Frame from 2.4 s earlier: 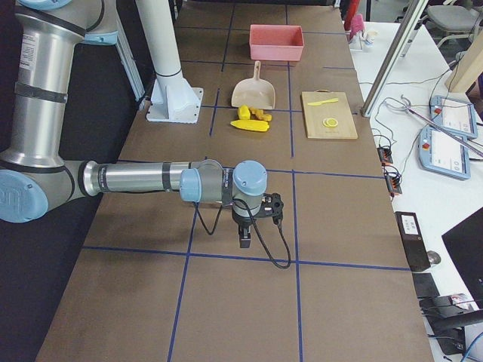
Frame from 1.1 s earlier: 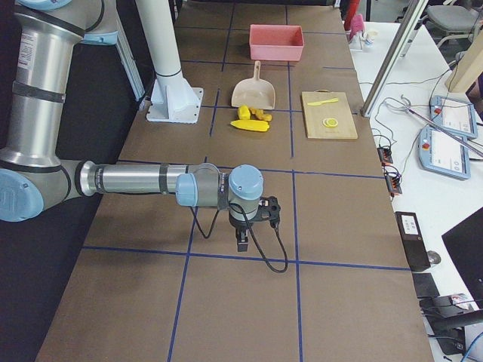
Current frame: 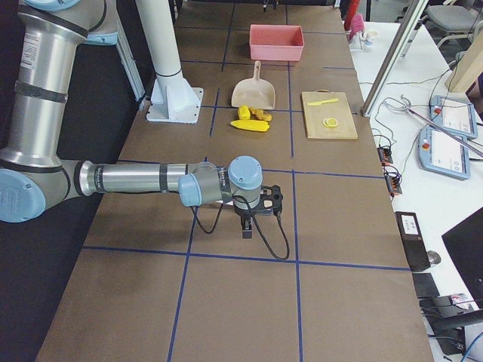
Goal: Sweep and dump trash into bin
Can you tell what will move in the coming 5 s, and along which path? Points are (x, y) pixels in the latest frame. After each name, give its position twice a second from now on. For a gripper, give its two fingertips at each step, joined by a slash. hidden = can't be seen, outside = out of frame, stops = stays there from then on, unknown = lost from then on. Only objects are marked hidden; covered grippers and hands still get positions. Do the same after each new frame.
hand brush with dark bristles: (244, 205) (244, 205) (244, 205) (244, 205) (244, 205) (244, 200) (246, 190) (247, 179) (249, 170) (250, 161) (253, 152)
robot's left gripper: (273, 12)/(265, 14) (276, 21)/(266, 22) (276, 35)/(264, 37) (271, 46)/(258, 47) (271, 47)/(258, 48) (270, 48)/(257, 49) (269, 53)/(256, 54) (267, 62)/(253, 62) (270, 69)/(255, 68) (265, 75)/(250, 74) (262, 77)/(248, 76)
robot's right gripper: (246, 209)/(247, 234) (246, 197)/(246, 221) (241, 189)/(240, 212) (235, 184)/(232, 203) (223, 188)/(220, 207) (216, 193)/(214, 210) (216, 197)/(215, 202) (219, 179)/(219, 184) (220, 169)/(220, 174) (223, 162)/(224, 167) (231, 152)/(231, 157)

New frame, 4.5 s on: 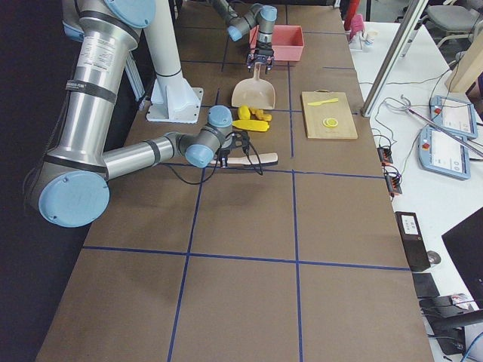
hand brush with dark bristles: (251, 161) (253, 151) (256, 142) (254, 136) (247, 133) (243, 130) (241, 128) (240, 126) (241, 124) (243, 120) (245, 116)
yellow toy corn cob: (251, 125) (251, 125) (251, 125) (251, 125) (251, 125) (251, 124) (251, 124) (251, 124) (251, 123) (252, 119) (253, 114)
robot's left gripper: (265, 76)/(250, 74) (262, 78)/(248, 76) (261, 80)/(249, 79) (260, 80)/(250, 79) (259, 79)/(252, 79) (260, 78)/(254, 78) (260, 77)/(255, 77) (257, 76)/(252, 76) (255, 77)/(250, 77) stops
robot's right gripper: (224, 161)/(224, 166) (231, 151)/(231, 156) (232, 143)/(232, 147) (231, 132)/(231, 136) (224, 128)/(223, 132) (218, 127)/(217, 130) (217, 124)/(216, 128) (217, 121)/(216, 124) (219, 120)/(218, 123) (220, 117)/(219, 121) (223, 112)/(222, 115)

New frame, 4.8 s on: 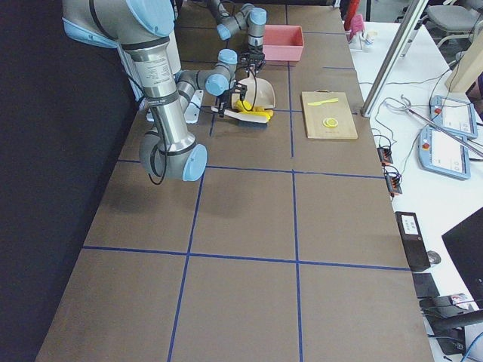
hand brush with dark bristles: (244, 118) (246, 112) (247, 106) (248, 100) (247, 99) (246, 98) (245, 97) (243, 98) (242, 102) (243, 112) (247, 124)
beige dustpan: (253, 91) (252, 92) (252, 92) (251, 93) (251, 93) (252, 93) (252, 92) (253, 92) (255, 90) (262, 80) (275, 55)
yellow toy corn cob: (253, 115) (253, 110) (253, 104) (253, 99) (253, 98) (253, 97) (254, 97) (255, 97) (257, 95) (265, 86) (277, 60)
small yellow toy pepper: (243, 106) (243, 101) (243, 96) (242, 92) (242, 91) (242, 90) (243, 90) (243, 90) (245, 89) (252, 81) (264, 56)
orange-brown toy ginger root: (263, 112) (262, 106) (261, 100) (260, 94) (259, 93) (259, 93) (260, 93) (261, 92) (262, 90) (268, 81) (278, 55)
robot's left gripper: (254, 78)/(248, 78) (253, 78)/(248, 78) (252, 79)/(247, 79) (252, 79)/(247, 79) (252, 80)/(247, 79) (252, 79)/(247, 79) (252, 79)/(247, 79) (253, 80)/(248, 80) (253, 79)/(248, 79) (258, 71)/(253, 72) (272, 45)/(267, 45)
robot's right gripper: (222, 114)/(221, 117) (225, 108)/(224, 111) (227, 102)/(226, 105) (228, 95)/(228, 99) (228, 93)/(227, 96) (224, 91)/(223, 94) (223, 91)/(222, 95) (223, 91)/(222, 95) (220, 95)/(219, 98) (219, 106)/(218, 109) (222, 118)/(221, 122)

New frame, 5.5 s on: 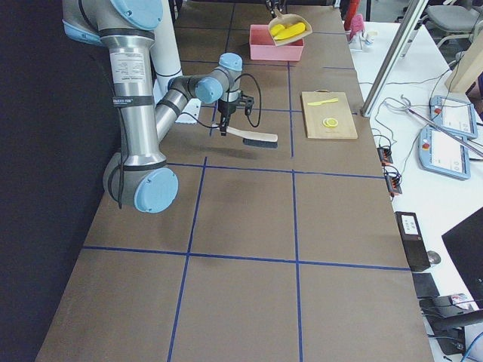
hand brush with dark bristles: (252, 137) (254, 152) (254, 157) (253, 160) (251, 164) (249, 167) (247, 176) (245, 184) (245, 188) (244, 192) (244, 196)
beige dustpan: (289, 27) (286, 14) (285, 13) (284, 14) (284, 14) (284, 15) (276, 33) (268, 50) (262, 62) (257, 73) (252, 83)
yellow toy corn cob: (291, 32) (288, 18) (284, 23) (280, 31) (277, 37) hidden hidden hidden hidden hidden hidden
small yellow toy pepper: (277, 29) (276, 16) (273, 23) (270, 33) (269, 41) (272, 44) hidden hidden hidden hidden (272, 44)
orange-brown toy ginger root: (290, 26) (287, 12) hidden hidden hidden hidden hidden hidden hidden hidden hidden
robot's left gripper: (278, 19)/(273, 20) (274, 5)/(270, 7) outside/(273, 1) (280, 1)/(275, 2) outside outside (285, 3)/(279, 4) (272, 32)/(266, 32) (263, 54)/(257, 53) (260, 64)/(255, 64) (255, 69)/(250, 69)
robot's right gripper: (225, 132)/(224, 136) (226, 148)/(226, 152) (224, 156)/(224, 160) (224, 158)/(223, 162) (223, 159)/(223, 163) (220, 163)/(220, 167) (218, 167)/(217, 171) (215, 178)/(215, 183) (214, 185)/(213, 190) (213, 190)/(212, 195) (213, 191)/(213, 196)

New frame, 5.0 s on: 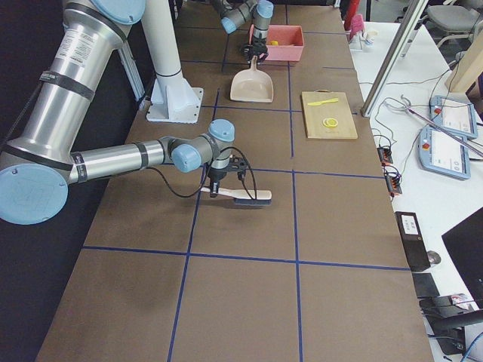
hand brush with dark bristles: (244, 195) (243, 199) (242, 204) (241, 208) stops
robot's left gripper: (255, 69)/(250, 68) (254, 71)/(248, 70) (260, 73)/(246, 71) (262, 71)/(248, 69) (265, 68)/(250, 68) (273, 57)/(257, 58) (287, 24)/(275, 30) (283, 2)/(278, 9) outside outside outside
robot's right gripper: (213, 191)/(213, 196) (213, 192)/(213, 197) (212, 198)/(212, 203) (212, 204)/(211, 210) (212, 203)/(211, 211) (218, 195)/(214, 215) (225, 201)/(221, 223) (229, 216)/(226, 240) (231, 230)/(231, 255) (233, 235)/(234, 260) (237, 235)/(242, 260)

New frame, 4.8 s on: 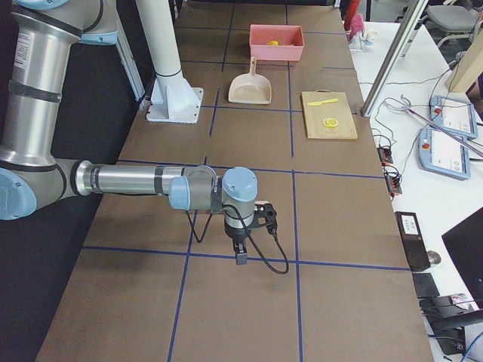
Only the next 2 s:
robot's right gripper: (235, 236)/(239, 261) (239, 234)/(243, 259) (239, 233)/(244, 258) (240, 225)/(244, 251) (239, 223)/(243, 249)

